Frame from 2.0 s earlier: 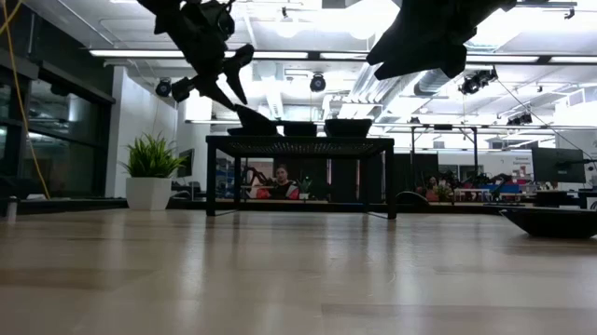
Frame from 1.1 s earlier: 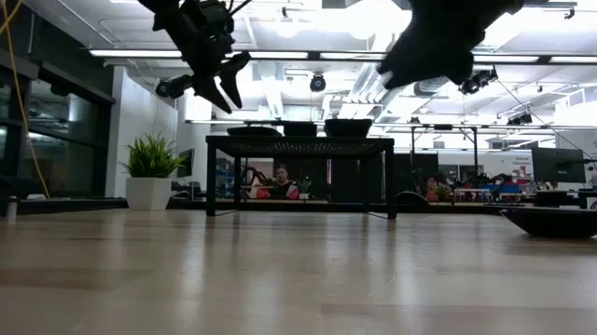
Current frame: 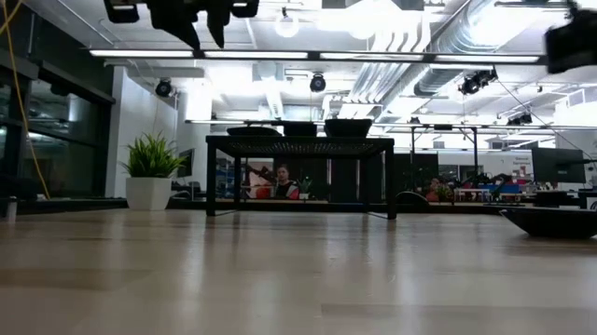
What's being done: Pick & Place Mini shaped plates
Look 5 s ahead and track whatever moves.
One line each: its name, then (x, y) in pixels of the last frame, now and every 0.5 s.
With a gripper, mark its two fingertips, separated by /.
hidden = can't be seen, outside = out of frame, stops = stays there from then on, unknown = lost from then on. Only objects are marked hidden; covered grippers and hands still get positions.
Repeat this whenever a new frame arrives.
black mini plate: (555, 222) (555, 222) (555, 222) (555, 222) (554, 216) (514, 152) (438, 52) (382, 63) (347, 87) (325, 79) (318, 72)
robot's left gripper: (220, 47)/(199, 49) (224, 33)/(203, 36) (208, 83)/(186, 85) (206, 95)/(182, 98) (206, 95)/(183, 97) (214, 91)/(191, 95) (242, 71)/(222, 81) (274, 35)/(258, 51) (286, 47)/(270, 62) (282, 53)/(266, 68) (283, 53)/(266, 68)
robot's right gripper: outside outside outside outside/(591, 218) outside outside (495, 69)/(495, 69) (435, 89)/(435, 89) (387, 103)/(387, 103) (367, 107)/(367, 107) (356, 87)/(356, 87)

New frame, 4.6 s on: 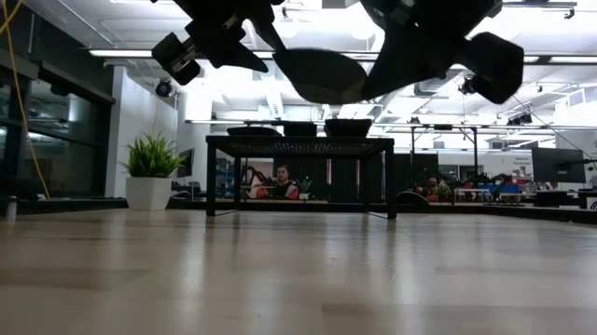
black mini plate: (321, 76) (317, 71) (314, 66) (313, 62) (313, 58) (301, 66) (280, 82) (259, 98) (257, 112) (257, 121) (255, 126)
robot's left gripper: (282, 53)/(266, 68) (282, 53)/(266, 68) (275, 52)/(271, 56) (272, 54)/(271, 55) (270, 53)/(270, 53) (261, 83)/(261, 83) (245, 82)/(245, 82) (233, 101)/(233, 101) (234, 117)/(234, 117) (236, 120)/(236, 120) (240, 118)/(234, 122)
robot's right gripper: (364, 100)/(364, 100) (356, 87)/(356, 87) (354, 87)/(354, 87) (351, 86)/(351, 86) (352, 76)/(349, 74) (369, 52)/(358, 42) (397, 70)/(383, 60) (401, 75)/(386, 65) (397, 76)/(384, 64) (398, 81)/(385, 70) (398, 81)/(385, 70)

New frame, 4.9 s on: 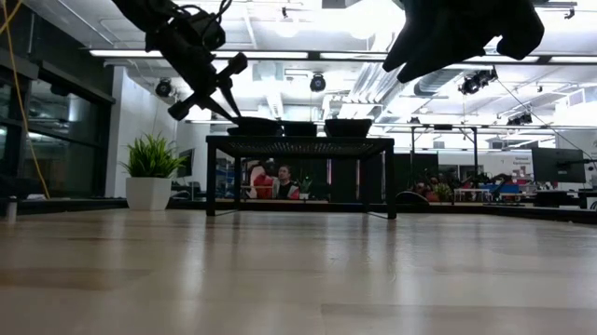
robot's left gripper: (239, 119)/(234, 122) (237, 120)/(231, 125) (225, 116)/(219, 121) (221, 107)/(214, 109) (214, 97)/(206, 101) (180, 96)/(174, 100) (176, 63)/(172, 66) (171, 56)/(170, 58) (153, 31)/(150, 32) (157, 81)/(153, 82) (151, 107)/(146, 110)
robot's right gripper: (398, 81)/(385, 70) (398, 81)/(385, 70) (403, 87)/(391, 76) (439, 108)/(434, 100) (443, 115)/(443, 118) (439, 98)/(436, 112) (428, 95)/(424, 106) (430, 93)/(424, 105) (454, 65)/(449, 79) stops

